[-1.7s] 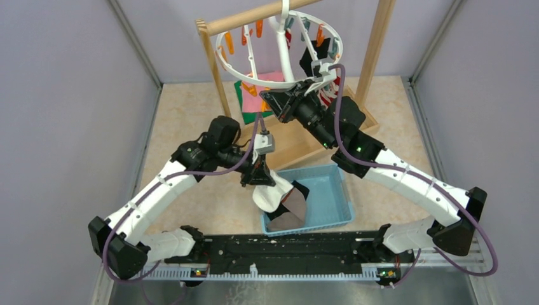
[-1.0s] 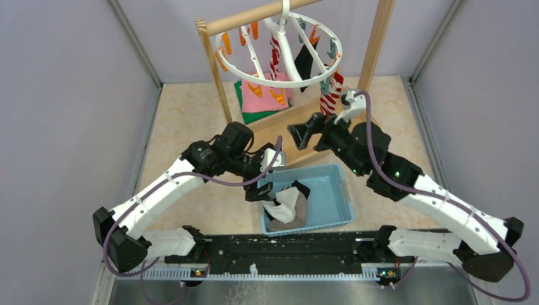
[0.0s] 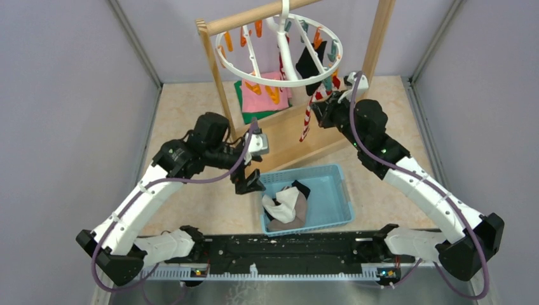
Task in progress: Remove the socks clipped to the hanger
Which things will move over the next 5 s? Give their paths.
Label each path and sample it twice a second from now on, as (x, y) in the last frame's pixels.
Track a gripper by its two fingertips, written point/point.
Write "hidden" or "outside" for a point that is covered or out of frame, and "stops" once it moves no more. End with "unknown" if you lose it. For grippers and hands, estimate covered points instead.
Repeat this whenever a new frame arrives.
red and white striped Santa sock: (318, 106) (333, 102) (325, 109) (332, 102) (327, 107) (328, 102) (310, 113) (287, 127) (280, 130) (274, 132) (270, 132)
black sock: (312, 66) (312, 70) (313, 67) (312, 71) (312, 68) (312, 70) (314, 71) (318, 79) (322, 88) (326, 97) (326, 102)
red and white striped Santa sock: (284, 59) (288, 60) (287, 56) (289, 60) (287, 57) (289, 58) (288, 60) (293, 65) (304, 67) (314, 68) (320, 72)
robot's left gripper: (261, 161)/(265, 187) (257, 136)/(266, 158) (258, 131)/(267, 153) (256, 138)/(263, 160) (254, 139)/(262, 161) (254, 138)/(261, 161) (254, 139)/(261, 161) (252, 133)/(261, 154) (261, 126)/(268, 143) (265, 129)/(268, 138) (263, 137)/(263, 137)
robot's right gripper: (311, 104)/(311, 104) (282, 127)/(282, 127) (306, 123)/(326, 121) (316, 107)/(326, 106) (315, 108)/(326, 106) (317, 114)/(338, 113) (312, 109)/(312, 108) (276, 141)/(276, 141) (267, 146)/(267, 146) (259, 154)/(259, 154) (264, 150)/(270, 142)

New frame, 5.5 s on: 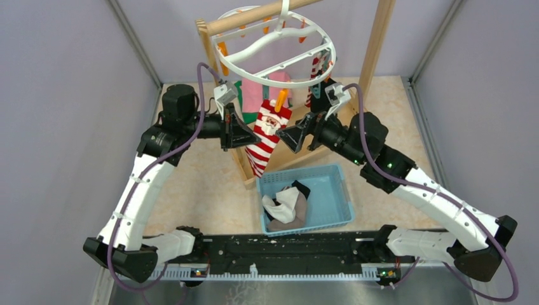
red and white striped Santa sock: (266, 136) (266, 136) (266, 138) (268, 150) (274, 183) (287, 194) stops
black sock: (322, 101) (323, 99) (324, 99) (325, 99) (325, 97) (323, 99) (322, 108) (307, 113) (291, 124) (279, 136) (277, 136)
red and white striped Santa sock: (314, 78) (316, 76) (318, 76) (323, 74) (322, 71) (321, 69) (321, 74) (324, 78) (328, 88) (329, 101) (320, 103)
robot's left gripper: (261, 138)/(261, 138) (260, 139)/(260, 139) (261, 139)/(261, 139) (262, 147)/(262, 147) (282, 180)/(282, 180) (274, 173)/(276, 195) (265, 166)/(268, 191) (258, 153)/(263, 177) (251, 136)/(258, 156) (255, 135)/(261, 153) (260, 133)/(262, 150)
robot's right gripper: (277, 130)/(296, 121) (272, 104)/(288, 97) (272, 93)/(282, 90) (277, 90)/(279, 90) (276, 94)/(278, 94) (298, 122)/(320, 120) (318, 106)/(339, 105) (315, 100)/(315, 100) (284, 123)/(284, 123) (275, 133)/(275, 133) (270, 136)/(271, 136)

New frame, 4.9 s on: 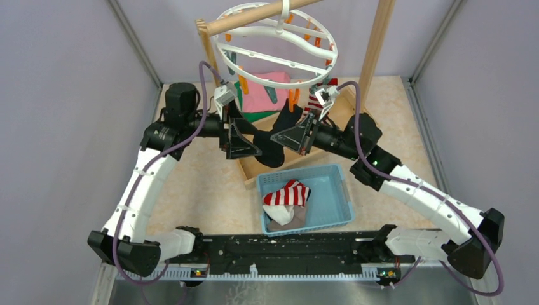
black sock: (277, 136) (274, 132) (272, 131) (272, 132) (272, 133) (258, 169) (267, 194) (277, 191) stops
red and white striped Santa sock: (319, 103) (324, 104) (321, 108) (321, 110) (326, 106) (318, 116) (324, 105) (325, 103) (327, 108) (306, 123) (291, 130)
robot's left gripper: (259, 132)/(262, 150) (263, 143)/(263, 143) (262, 143)/(262, 143) (261, 144)/(261, 144) (261, 145)/(261, 145) (259, 155)/(259, 155) (270, 192)/(270, 192) (280, 186)/(278, 207) (273, 163)/(271, 190) (259, 139)/(263, 160) (259, 134)/(263, 157)
robot's right gripper: (271, 136)/(271, 136) (269, 137)/(274, 134) (281, 104)/(297, 98) (286, 95)/(301, 90) (284, 91)/(287, 89) (282, 93)/(283, 92) (281, 95)/(286, 94) (315, 119)/(336, 118) (323, 103)/(331, 101) (306, 111)/(306, 111) (271, 143)/(271, 143)

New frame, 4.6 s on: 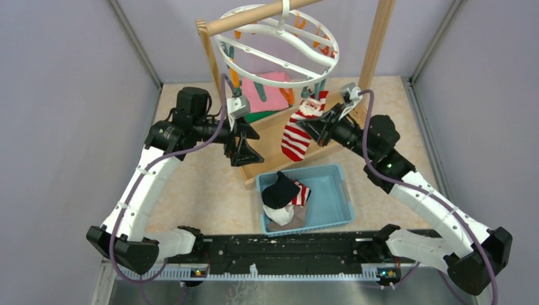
red and white striped Santa sock: (302, 126) (288, 131) (274, 136) (270, 137) (269, 136) (267, 136) (265, 163) (278, 193) (285, 202) stops
robot's left gripper: (260, 138)/(264, 159) (259, 135)/(263, 157) (260, 142)/(264, 162) (264, 151)/(264, 151) (264, 151)/(264, 151) (264, 153)/(264, 153) (263, 165)/(263, 165) (284, 194)/(284, 194) (290, 186)/(289, 207) (244, 163)/(247, 191) (198, 154)/(213, 175)
robot's right gripper: (297, 120)/(298, 120) (267, 144)/(267, 144) (262, 139)/(262, 139) (260, 133)/(271, 126) (271, 101)/(286, 94) (272, 97)/(276, 95) (274, 96)/(275, 95) (288, 116)/(310, 111) (313, 126)/(337, 128) (320, 138)/(346, 142) (337, 142)/(361, 151)

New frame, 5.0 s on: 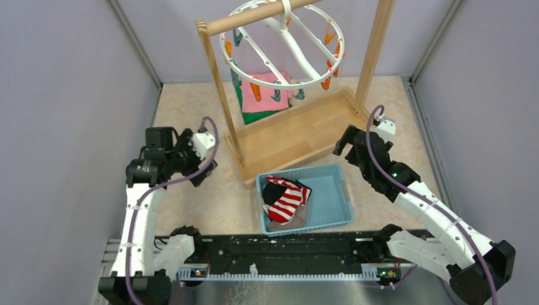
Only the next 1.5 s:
robot's left gripper: (194, 152)/(210, 173) (157, 154)/(177, 157) (189, 154)/(207, 157) (198, 143)/(216, 145)
robot's right gripper: (339, 142)/(363, 152) (368, 143)/(393, 156) (384, 149)/(407, 163) (379, 149)/(403, 160)

